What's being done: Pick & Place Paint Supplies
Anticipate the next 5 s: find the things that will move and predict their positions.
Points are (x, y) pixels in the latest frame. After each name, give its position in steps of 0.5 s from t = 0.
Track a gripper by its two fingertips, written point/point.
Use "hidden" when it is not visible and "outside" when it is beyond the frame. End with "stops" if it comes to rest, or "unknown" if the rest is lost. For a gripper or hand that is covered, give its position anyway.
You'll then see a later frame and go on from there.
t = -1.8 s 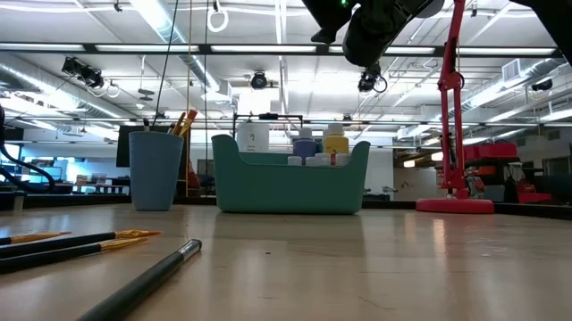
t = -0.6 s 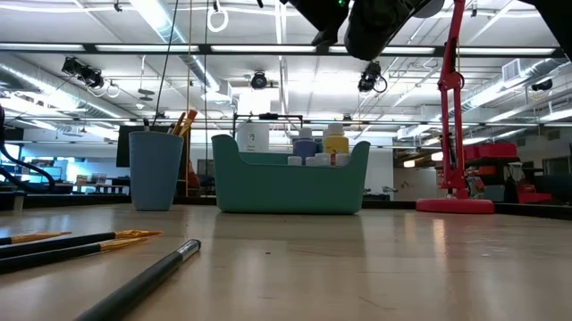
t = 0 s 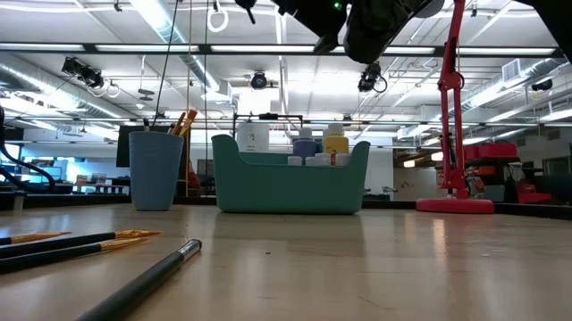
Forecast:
black paintbrush with silver ferrule: (248, 4) (214, 16) (180, 29) (154, 91) (153, 162) stops
black paintbrush with silver ferrule: (139, 287) (139, 287) (139, 287) (139, 287) (139, 287) (139, 287) (139, 287) (139, 287) (141, 288) (117, 280) (137, 240)
robot's left gripper: outside (212, 12)/(213, 11) (184, 35)/(184, 35) (156, 99)/(157, 99) (152, 130)/(156, 131) (160, 115)/(166, 117) (184, 78)/(188, 77) (189, 83)/(193, 80) (193, 84)/(196, 81) (193, 84)/(197, 81) (200, 75)/(201, 66)
robot's right gripper: outside outside (190, 31)/(202, 34) (182, 66)/(197, 69) (179, 67)/(193, 70) (158, 62)/(161, 69) (201, 65)/(175, 82) (141, 219)/(110, 208) (199, 286)/(156, 267) (207, 302)/(184, 291) (203, 221)/(202, 220)

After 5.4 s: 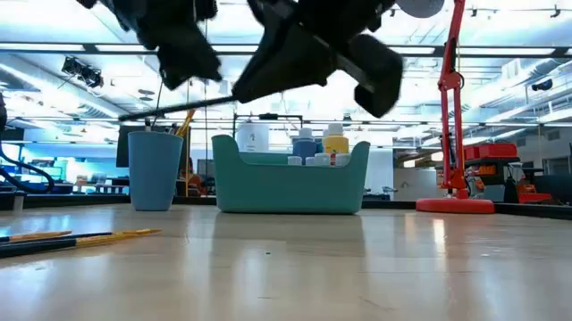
black paintbrush with silver ferrule: (201, 104) (224, 116) (212, 109) (199, 89) (188, 50) (177, 63) (164, 101) (154, 162) stops
robot's left gripper: (221, 76)/(220, 63) (239, 120)/(237, 109) (250, 109)/(247, 100) (238, 118)/(237, 116) (228, 62)/(228, 61) (200, 42)/(200, 41) (181, 97)/(182, 97) (177, 100)/(182, 99) (195, 13)/(197, 6) (212, 2)/outside (176, 117)/(176, 104)
robot's right gripper: (241, 100)/(241, 100) (255, 108)/(255, 108) (237, 88)/(237, 88) (249, 95)/(246, 86) (318, 104)/(316, 94) (325, 118)/(323, 110) (345, 128)/(346, 126) (298, 42)/(298, 44) (297, 43)/(296, 44) (289, 5)/(288, 8) outside

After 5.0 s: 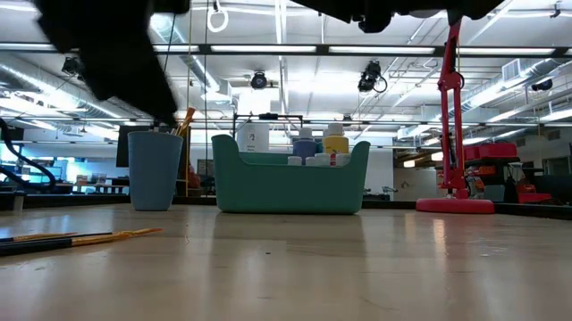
black paintbrush with orange bristles: (21, 239) (21, 239) (46, 232) (71, 226) (101, 221) (133, 216) (164, 211) (171, 210) stops
black paintbrush with orange bristles: (67, 239) (67, 239) (79, 233) (91, 228) (118, 176) (149, 113) (179, 50) (187, 52) (190, 71) (193, 89) (195, 100)
black paintbrush with orange bristles: (52, 244) (52, 244) (65, 240) (78, 236) (83, 235) (86, 234) stops
robot's left gripper: (176, 117)/(176, 104) (45, 234)/(35, 228) (87, 238)/(77, 238) (131, 247)/(125, 252) (195, 229)/(196, 230) (240, 114)/(241, 113) (203, 1)/(205, 1) (177, 90)/(179, 91) (196, 51)/(197, 51) (196, 78)/(197, 78) (201, 99)/(204, 101)

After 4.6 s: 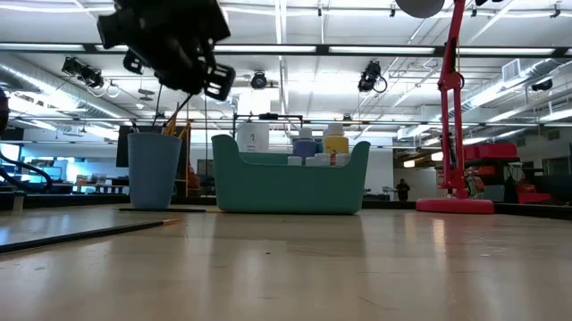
black paintbrush with orange bristles: (194, 93) (196, 102) (170, 144) (163, 160) (163, 160) hidden hidden hidden hidden (163, 160) (163, 160)
black paintbrush with orange bristles: (88, 235) (88, 235) (88, 235) (88, 235) (88, 235) (88, 235) (88, 232) (89, 229) (89, 226) hidden (257, 218)
robot's left gripper: (197, 86)/(199, 87) (201, 96)/(204, 99) (199, 96)/(208, 102) (246, 70)/(253, 73) (225, 53)/(230, 41) (179, 161)/(194, 153) (159, 204)/(173, 205) (160, 225)/(175, 226) (168, 222)/(169, 222) (198, 67)/(198, 67) outside

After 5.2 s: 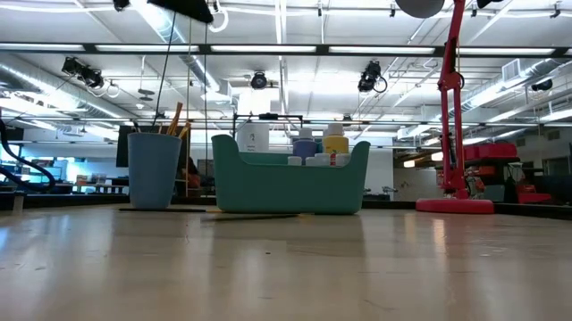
black paintbrush with orange bristles: (257, 218) (356, 233) (427, 249) (499, 265) (478, 260) (395, 243) (344, 231) (318, 210) (256, 122) (215, 61) (210, 78)
robot's left gripper: (209, 19)/(211, 18) (214, 60)/(215, 59) (222, 40)/(223, 39) (225, 36)/(226, 36) (228, 34)/(229, 32) (230, 32)/(231, 31) (226, 32)/(227, 31) outside (148, 27)/(148, 27) (135, 45)/(135, 46) (125, 26)/(125, 26)
robot's right gripper: outside (348, 51)/(333, 55) (542, 198)/(490, 201) outside/(544, 319) (440, 267)/(436, 266) (337, 242)/(335, 241) (329, 258)/(327, 256) (305, 228)/(305, 227) (248, 126)/(248, 126) (205, 61)/(205, 61) (197, 83)/(197, 83)

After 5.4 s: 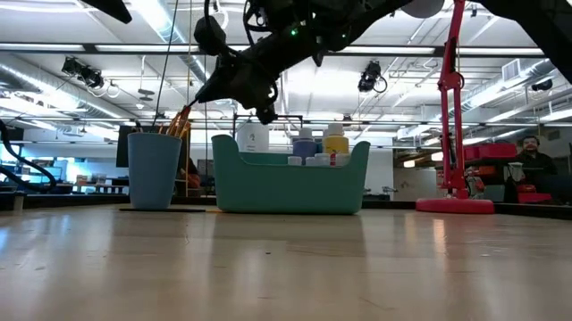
black paintbrush with orange bristles: (206, 91) (201, 76) (196, 55) (192, 48) (190, 46) (182, 44) (169, 43) (155, 41) (156, 49) (159, 59) (159, 83)
robot's left gripper: (129, 22)/(129, 21) (136, 20)/(136, 19) (151, 38)/(151, 40) (183, 47)/(180, 47) (184, 53)/(180, 53) (181, 53)/(178, 53) (177, 56)/(176, 56) (141, 60)/(141, 60) (121, 43)/(122, 43) (158, 73)/(159, 73) (160, 101)/(162, 100)
robot's right gripper: (197, 98)/(197, 98) (186, 76)/(186, 76) (192, 58)/(192, 58) (186, 50)/(186, 50) (185, 47)/(185, 47) (182, 42)/(182, 42) (185, 49)/(182, 44) (223, 80)/(220, 74) (327, 78)/(327, 78) (294, 102)/(294, 102) (286, 101)/(287, 101)

